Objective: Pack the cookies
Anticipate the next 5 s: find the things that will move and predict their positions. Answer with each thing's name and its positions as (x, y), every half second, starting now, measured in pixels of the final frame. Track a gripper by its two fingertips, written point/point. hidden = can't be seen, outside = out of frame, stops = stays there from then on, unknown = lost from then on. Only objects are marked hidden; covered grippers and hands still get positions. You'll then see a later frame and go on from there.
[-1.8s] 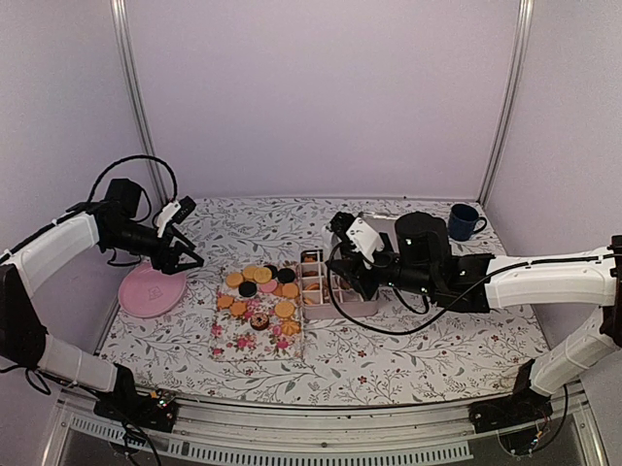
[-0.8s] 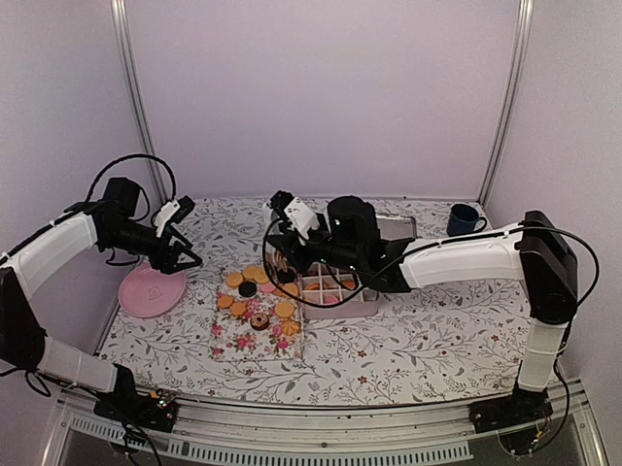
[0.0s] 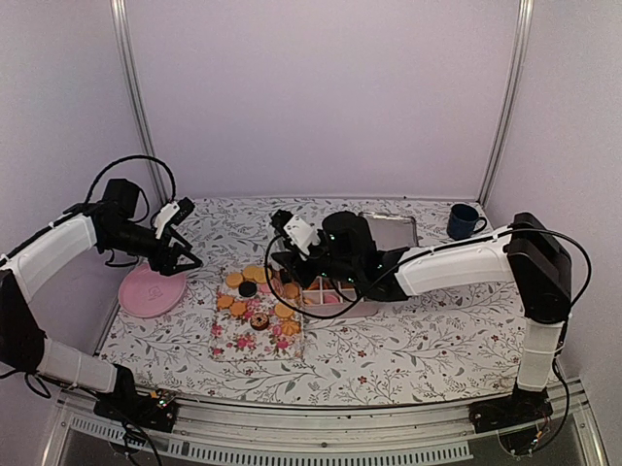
white-handled metal tongs: (284, 261) (286, 263) (282, 261) (294, 247) (331, 235) (348, 251) (347, 254) (341, 246) (318, 221) (276, 241) (266, 253)
round orange cookie: (290, 290) (290, 290) (290, 290) (300, 279) (329, 272) (346, 287) stops
robot's right gripper: (273, 256)/(282, 245) (274, 261)/(284, 249) (272, 258)/(278, 251) (273, 239)/(279, 233) (341, 233)/(347, 226) (349, 245)/(354, 238) (349, 248)/(355, 243) (347, 251)/(357, 240) (317, 209)/(327, 199) (267, 235)/(275, 226) (261, 246)/(270, 236)

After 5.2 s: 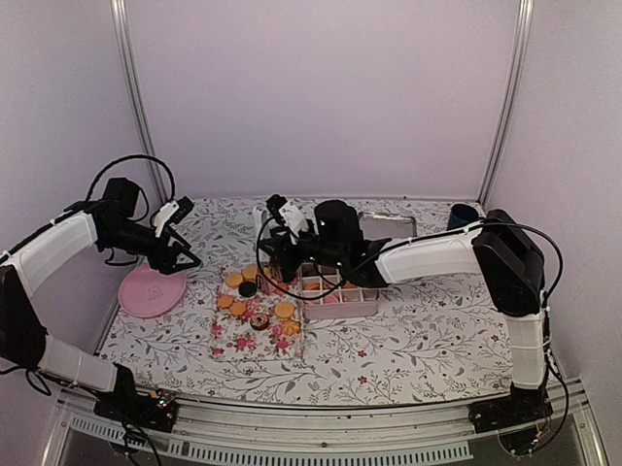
white-handled metal tongs: (263, 252) (257, 255) (240, 265) (233, 270) (233, 270) (224, 268) (227, 257) (229, 244) (226, 249) (223, 253) (224, 257)
robot's left gripper: (189, 248)/(199, 263) (189, 249)/(199, 263) (190, 248)/(201, 261) (202, 262)/(219, 264) (214, 261)/(226, 260) (223, 261)/(225, 260) (237, 237)/(237, 237) (244, 228)/(244, 228) (239, 229)/(239, 229) (239, 237)/(239, 237) (242, 239)/(238, 248)
robot's right gripper: (258, 245)/(268, 234) (256, 246)/(266, 236) (260, 246)/(262, 245) (272, 243)/(283, 235) (273, 242)/(285, 233) (275, 244)/(287, 235) (262, 242)/(282, 227) (248, 228)/(264, 212) (248, 245)/(255, 235) (246, 223)/(249, 220) (246, 218)/(246, 218)

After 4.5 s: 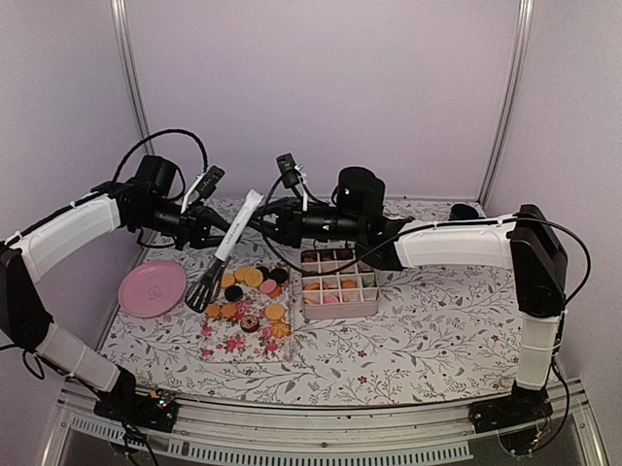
white-handled metal tongs: (223, 253) (224, 257) (225, 260) (224, 255) (227, 255) (227, 257) (233, 263) (238, 271) (235, 283) (233, 291) (231, 290)
robot's left gripper: (239, 237)/(239, 237) (241, 245)/(237, 255) (233, 272)/(233, 273) (233, 262)/(232, 263) (234, 263)/(234, 263) (234, 264)/(234, 265) (235, 259)/(235, 260) (212, 238)/(217, 254) (199, 244)/(206, 257) (220, 276)/(227, 286) (188, 263)/(201, 271)
robot's right gripper: (245, 220)/(247, 217) (246, 219)/(247, 219) (247, 225)/(251, 219) (256, 250)/(261, 229) (234, 243)/(236, 220) (233, 255)/(235, 236) (232, 244)/(236, 233) (247, 259)/(254, 248) (261, 238)/(273, 226) (262, 247)/(275, 234) (243, 234)/(262, 218)

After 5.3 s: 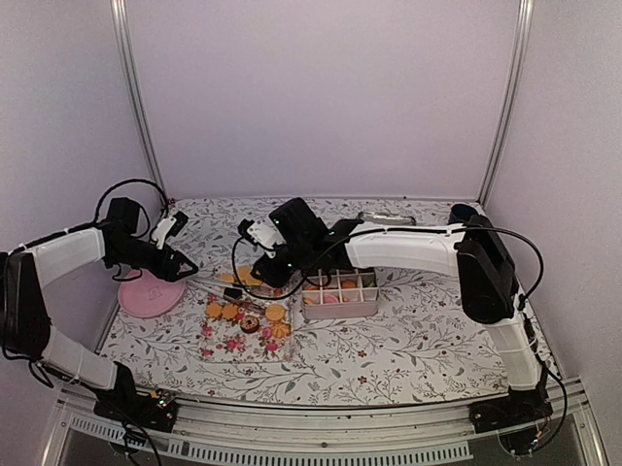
white-handled metal tongs: (231, 290) (231, 290) (234, 278) (221, 229) (210, 203) (205, 197) (205, 200) (205, 206) (206, 211) (197, 215) (204, 243)
robot's left gripper: (184, 262)/(196, 270) (183, 263)/(195, 271) (185, 264)/(196, 271) (181, 247)/(194, 253) (193, 224)/(202, 222) (191, 222)/(201, 219) (199, 221)/(200, 221) (192, 232)/(193, 232) (186, 229)/(186, 229) (190, 216)/(190, 216) (209, 239)/(209, 239)
robot's right gripper: (253, 275)/(263, 263) (263, 299)/(269, 289) (267, 293)/(267, 293) (266, 257)/(266, 257) (241, 240)/(241, 240) (236, 234)/(236, 234) (234, 237)/(234, 237) (238, 246)/(238, 246) (244, 242)/(244, 242) (181, 292)/(212, 253) (243, 221)/(265, 193)

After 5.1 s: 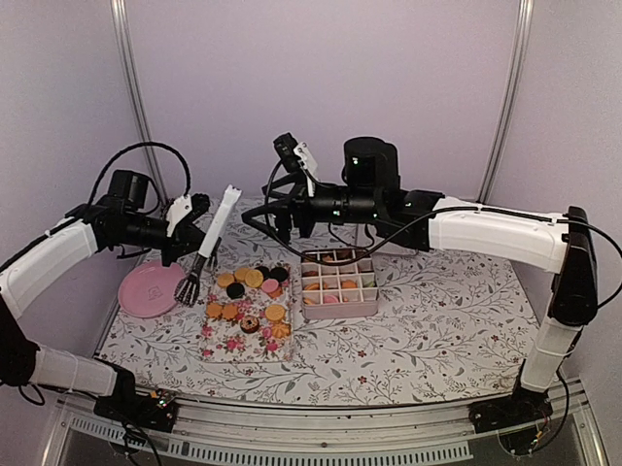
white-handled metal tongs: (207, 249) (214, 256) (220, 257) (220, 258) (221, 258) (228, 259) (253, 258) (263, 252) (267, 257) (268, 263) (270, 263)
robot's left gripper: (212, 243)/(212, 243) (217, 247)/(217, 247) (219, 244)/(219, 244) (220, 245)/(220, 245) (220, 247)/(220, 247) (218, 239)/(220, 251) (186, 221)/(194, 239) stops
robot's right gripper: (242, 221)/(261, 194) (226, 243)/(241, 218) (221, 246)/(233, 229) (220, 249)/(231, 233) (221, 251)/(230, 235) (225, 250)/(233, 237) (252, 247)/(265, 235) (252, 253)/(264, 240) (255, 253)/(267, 243) (256, 261)/(268, 249) (260, 258)/(272, 247)

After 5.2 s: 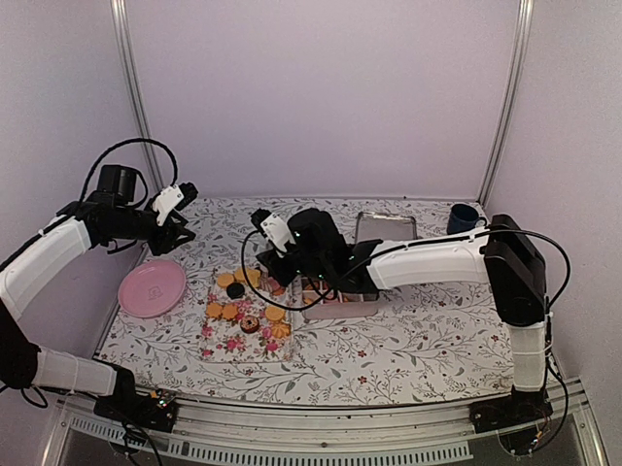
white-handled metal tongs: (271, 262) (271, 258) (269, 251) (269, 250) (277, 245) (297, 235) (360, 247) (371, 260) (373, 260) (373, 258) (371, 252)
round pink cookie: (271, 284) (272, 282) (272, 281) (273, 279) (276, 269) (291, 258) (354, 275) (368, 292) (369, 295) stops
robot's right gripper: (260, 257)/(271, 247) (260, 254)/(269, 245) (260, 243)/(269, 235) (261, 243)/(269, 236) (267, 245)/(274, 239) (286, 218)/(293, 212) (359, 242)/(366, 236) (369, 253)/(376, 248) (371, 249)/(378, 244) (369, 252)/(378, 244) (362, 238)/(373, 230)

